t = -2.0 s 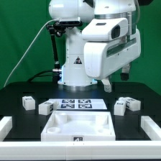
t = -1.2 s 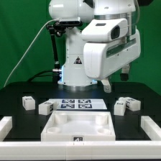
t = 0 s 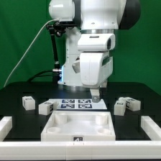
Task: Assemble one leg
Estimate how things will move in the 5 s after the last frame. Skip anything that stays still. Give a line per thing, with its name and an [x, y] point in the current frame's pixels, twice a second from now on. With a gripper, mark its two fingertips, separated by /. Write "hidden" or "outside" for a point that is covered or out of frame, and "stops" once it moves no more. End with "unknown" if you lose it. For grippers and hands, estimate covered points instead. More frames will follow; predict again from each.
white square tabletop: [78, 127] [78, 127] [77, 127] [76, 127] [75, 127] [75, 127] [75, 127] [74, 127] [72, 127] [75, 127] [79, 128]
gripper: [96, 102]/[102, 95] [93, 112]/[91, 107] [86, 120]/[85, 113] [85, 119]/[86, 112] [89, 115]/[92, 108] [91, 121]/[95, 114] [85, 124]/[90, 116] [86, 122]/[88, 119] [87, 121]/[87, 120] stops

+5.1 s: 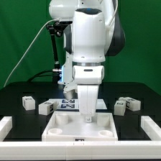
white square tabletop: [80, 128] [96, 129] [117, 129] stops
gripper: [88, 121]/[88, 120] [96, 123]/[96, 122] [116, 122]/[115, 121] [116, 122]/[115, 120] [118, 126]/[114, 117] [118, 123]/[114, 114] [118, 106]/[119, 100] [115, 105]/[125, 100] [126, 99]/[140, 95] [132, 97]/[144, 92] [132, 99]/[146, 95]

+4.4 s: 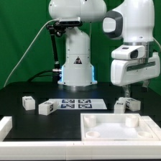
white table leg with tags: [131, 104] [131, 104] [131, 104] [131, 104] [131, 104] [131, 104] [132, 99] [133, 75] [132, 78] [131, 81] [130, 84]
gripper: [131, 97]/[144, 92] [134, 99]/[147, 95] [130, 101]/[143, 97] [132, 105]/[145, 100] [129, 107]/[142, 102] [132, 106]/[139, 104] [133, 105]/[139, 103] [134, 77]/[141, 75] [133, 80]/[141, 78] [135, 83]/[143, 81] [128, 78]/[137, 77]

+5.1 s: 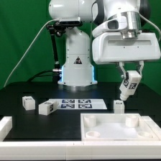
white square tabletop: [118, 129] [118, 129] [118, 129] [118, 129] [118, 129] [118, 129] [118, 129] [118, 129] [116, 129] [114, 129] [114, 129]
white table leg with tags: [130, 85] [135, 90] [137, 93] [136, 96] [138, 101] [144, 105] [145, 110] [147, 113] [146, 116] [143, 119] [143, 119]
gripper: [128, 79]/[136, 78] [128, 81]/[137, 80] [134, 87]/[144, 86] [127, 88]/[137, 88] [139, 92]/[150, 91] [143, 95]/[154, 94] [139, 102]/[150, 101] [142, 104]/[152, 103] [144, 110]/[154, 108] [139, 110]/[150, 108] [132, 112]/[156, 109]

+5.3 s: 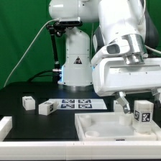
white square tabletop: [114, 129] [114, 129] [114, 129] [114, 129] [114, 129] [114, 129] [114, 129] [117, 128] [119, 128] stops
gripper: [132, 113]/[156, 110] [134, 104]/[158, 102] [130, 110]/[154, 107] [138, 110]/outside [134, 110]/[158, 103] [127, 109]/[151, 103] [134, 107]/[145, 105] [138, 106]/[151, 105] [140, 106]/[153, 106] [143, 105]/[154, 106] [136, 106]/outside

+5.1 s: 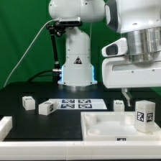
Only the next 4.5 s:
gripper: [135, 106]/outside [137, 108]/outside [139, 109]/[160, 105] [145, 108]/[155, 106] [141, 108]/[154, 107] [137, 109]/[150, 109] [137, 108]/[147, 109] [133, 108]/[153, 110] [134, 110]/outside [136, 113]/outside

